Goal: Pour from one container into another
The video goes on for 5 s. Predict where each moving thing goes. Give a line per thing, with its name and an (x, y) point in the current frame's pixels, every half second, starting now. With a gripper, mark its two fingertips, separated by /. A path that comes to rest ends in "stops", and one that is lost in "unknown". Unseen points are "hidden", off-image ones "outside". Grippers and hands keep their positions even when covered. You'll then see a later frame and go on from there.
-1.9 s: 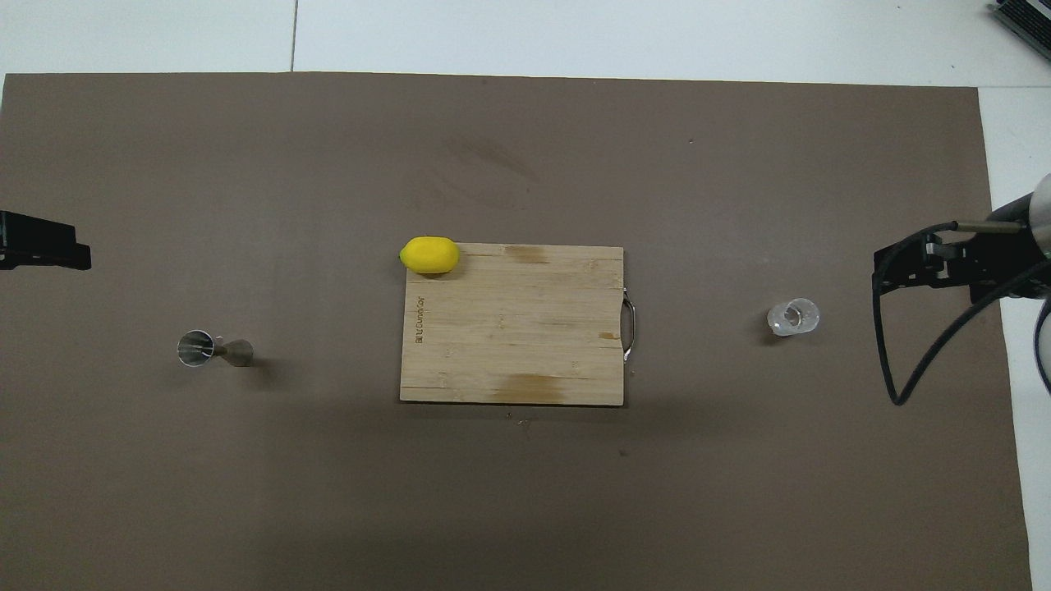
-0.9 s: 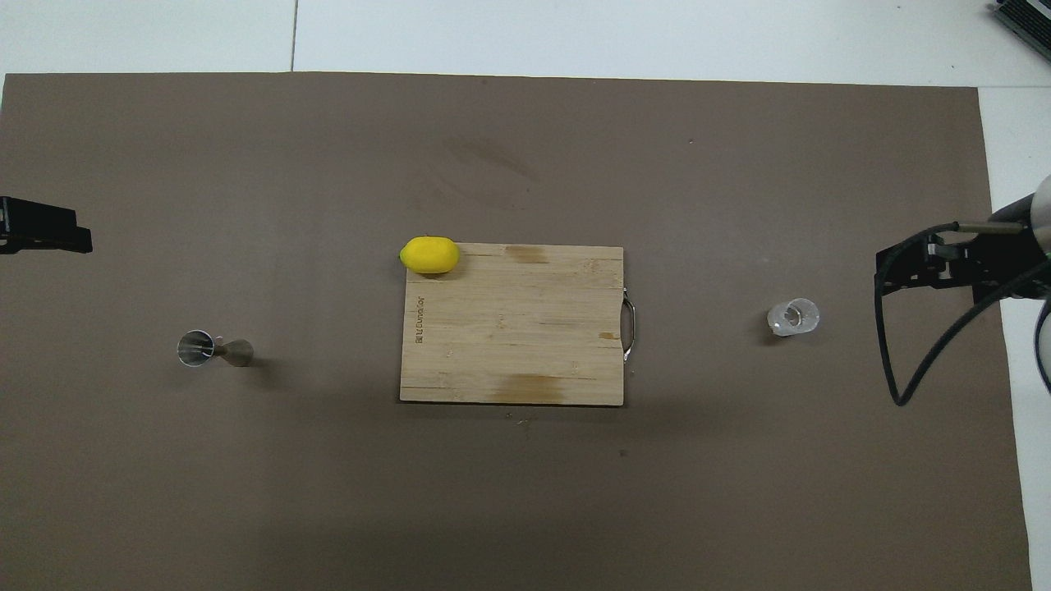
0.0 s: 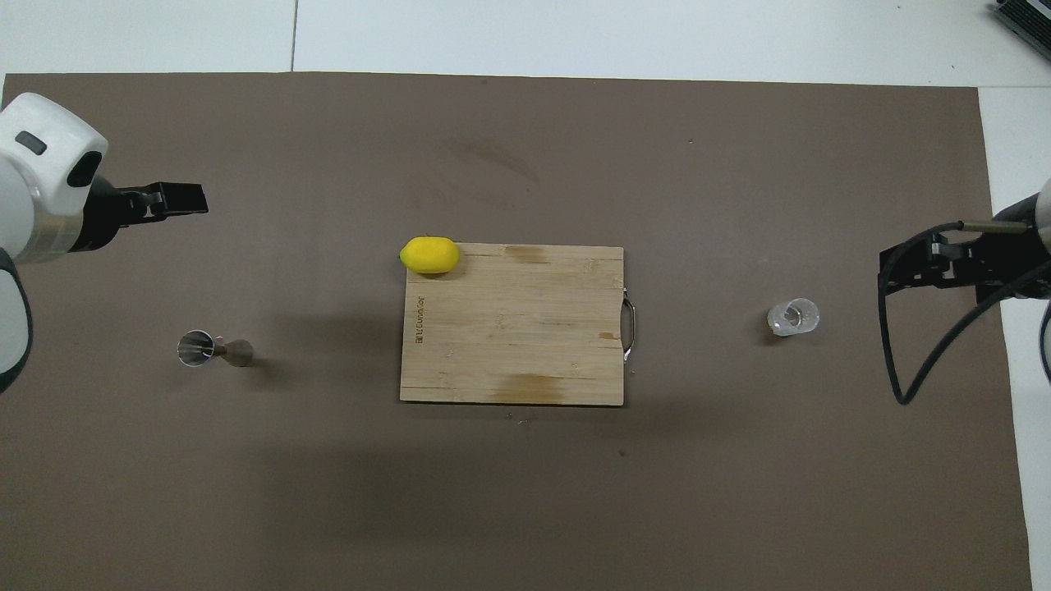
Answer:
robot's left gripper: (199, 201)/(125, 215) (241, 238)/(166, 246) (317, 284)/(241, 282) (248, 276)/(190, 261) (134, 309)/(112, 273) (71, 336)/(76, 277) (92, 356)/(105, 288) (140, 395)/(147, 331) (181, 391)/(186, 327) (180, 384)/(180, 319) (192, 374)/(191, 310)

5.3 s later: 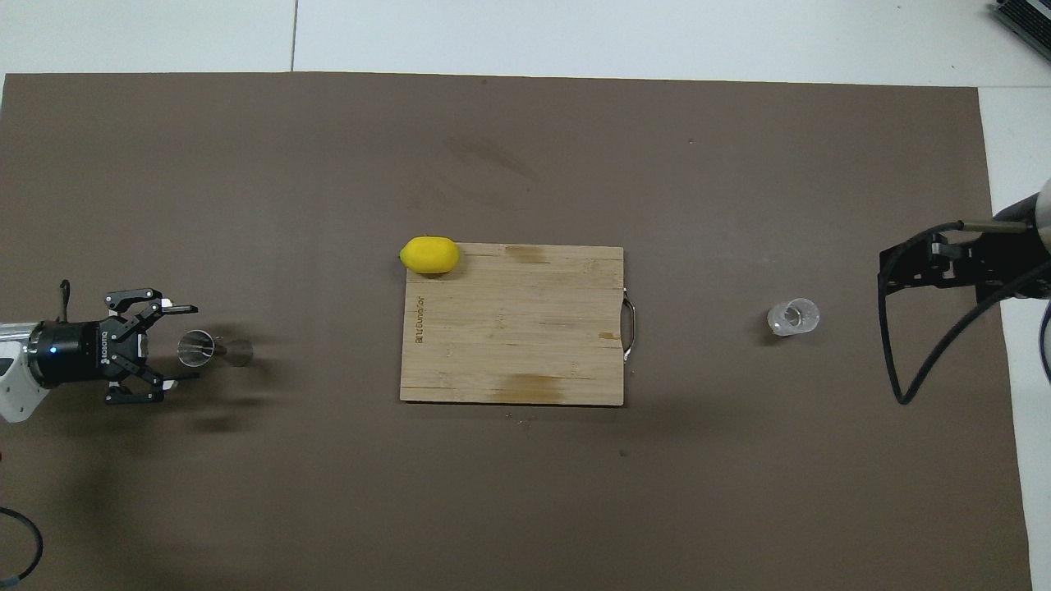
metal jigger: (213, 350) (213, 348) (213, 346) (212, 345) (212, 345) (212, 345) (213, 345) (218, 348) (230, 350) (278, 336) (343, 323)
robot's left gripper: (194, 373)/(192, 310) (198, 365)/(196, 314) (200, 359)/(199, 318) (200, 356)/(199, 321) (200, 355)/(199, 321) (200, 355)/(199, 321) (201, 356)/(200, 321) (202, 357)/(201, 322) (214, 365)/(215, 329) (265, 350)/(267, 313) (332, 336)/(334, 298)
robot's right gripper: (977, 293)/(884, 284) (977, 293)/(884, 284) (977, 293)/(884, 284) (977, 293)/(884, 284) (977, 293)/(884, 284) (977, 293)/(884, 284) (977, 293)/(884, 284) (977, 293)/(884, 284) (977, 293)/(884, 284) (982, 293)/(888, 284) (983, 288)/(902, 270)

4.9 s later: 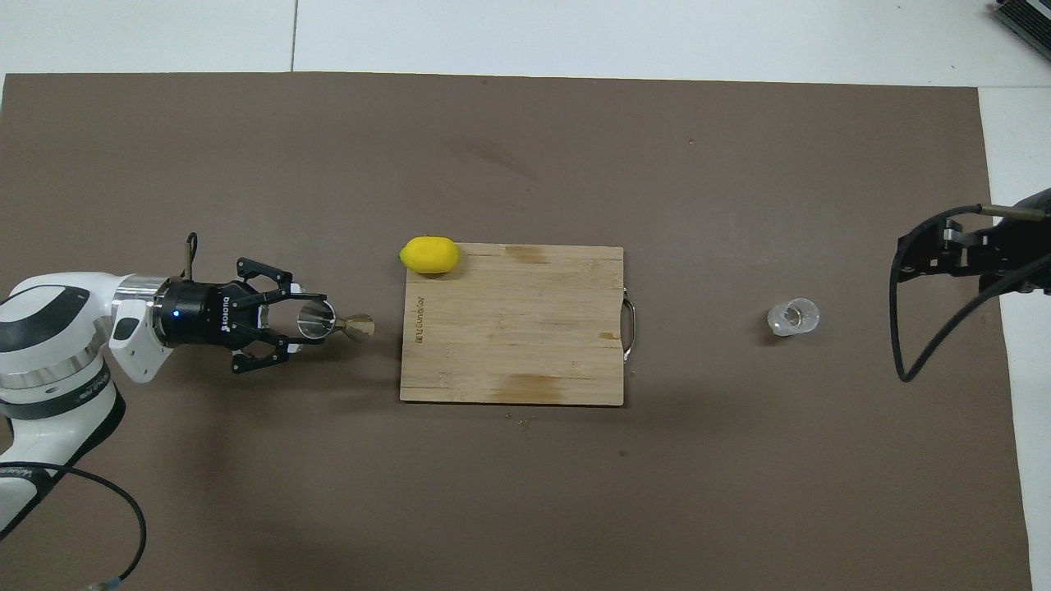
metal jigger: (332, 323) (415, 312) (497, 304) (558, 320) (556, 318) (560, 322) (562, 325) stops
small clear glass: (793, 317) (793, 317) (793, 317) (793, 317) (793, 317) (793, 317) (793, 317) (787, 312) (758, 291) (694, 277) (642, 288)
robot's left gripper: (321, 336)/(323, 298) (415, 338)/(415, 299) (507, 314)/(497, 277) (569, 335)/(555, 301) (566, 329)/(551, 297) (571, 335)/(555, 303) (571, 335)/(556, 303) (566, 359)/(539, 302) (535, 375)/(509, 321) (452, 370)/(431, 315) (349, 376)/(334, 319)
robot's right gripper: (981, 286)/(899, 271) (961, 303)/(896, 259) (896, 311)/(857, 250) (850, 321)/(832, 264) (834, 340)/(821, 286) (803, 345)/(793, 294) (791, 343)/(783, 303) (787, 332)/(782, 302) (754, 311)/(750, 279) (693, 300)/(691, 266) (643, 311)/(640, 277)

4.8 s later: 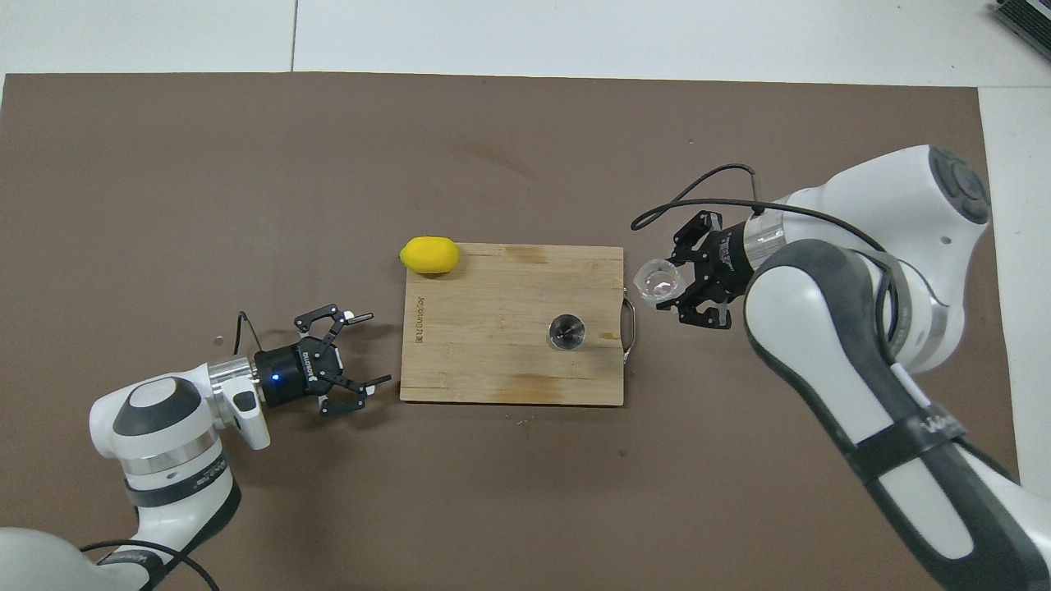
small clear glass: (659, 281) (619, 297) (613, 307) hidden hidden hidden hidden hidden hidden (599, 313) (652, 306)
robot's left gripper: (392, 371)/(375, 315) (287, 374)/(277, 314) (185, 363)/(187, 301) (113, 345)/(124, 279) (92, 341)/(94, 268) (111, 361)/(76, 300) (122, 347)/(53, 330) (57, 322)/outside (103, 295)/(19, 298) (74, 282)/outside (58, 273)/outside
robot's right gripper: (663, 305)/(661, 271) (630, 316)/(625, 282) (622, 319)/(613, 285) (619, 319)/(605, 286) (620, 315)/(603, 284) (616, 314)/(597, 284) (616, 313)/(595, 284) (613, 317)/(592, 288) (615, 321)/(598, 290) (615, 320)/(602, 288) (646, 321)/(635, 289)

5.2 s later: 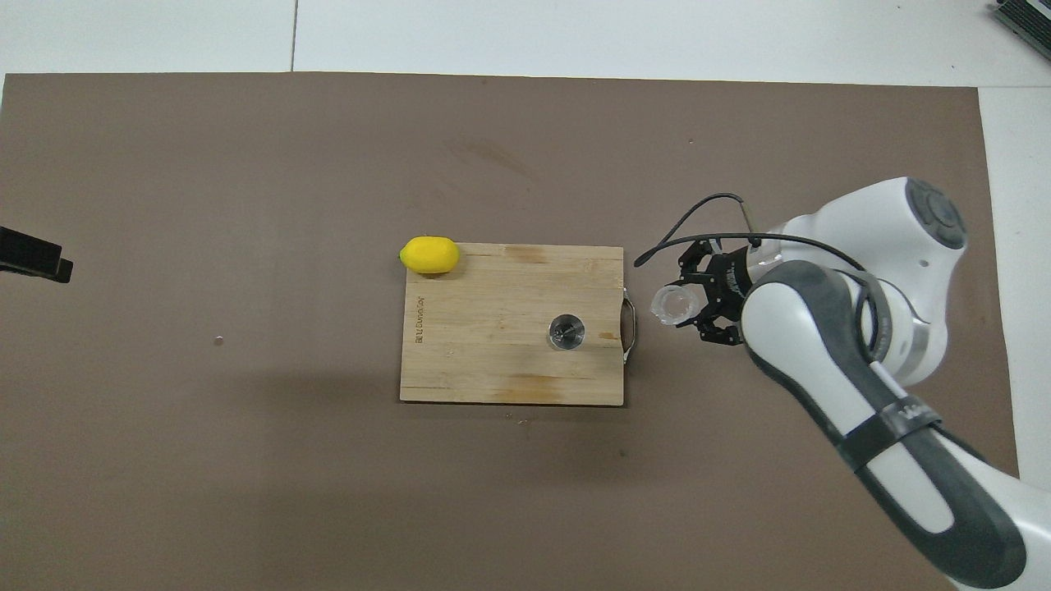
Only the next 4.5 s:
small clear glass: (675, 304) (769, 318) (788, 317) stops
robot's left gripper: (59, 270)/outside (64, 259)/outside (78, 247)/outside (70, 246)/outside (71, 246)/outside (77, 245)/outside (85, 250)/outside (97, 250)/(7, 242) (123, 251)/(33, 239) (121, 251)/(31, 239)
robot's right gripper: (679, 322)/(670, 290) (766, 335)/(757, 305) (786, 333)/(778, 304) (805, 334)/(791, 278) (825, 336)/(791, 283) (810, 323)/(749, 295) (889, 287)/(813, 258) (949, 273)/(864, 246) (954, 282)/(867, 267) (948, 284)/(861, 269)

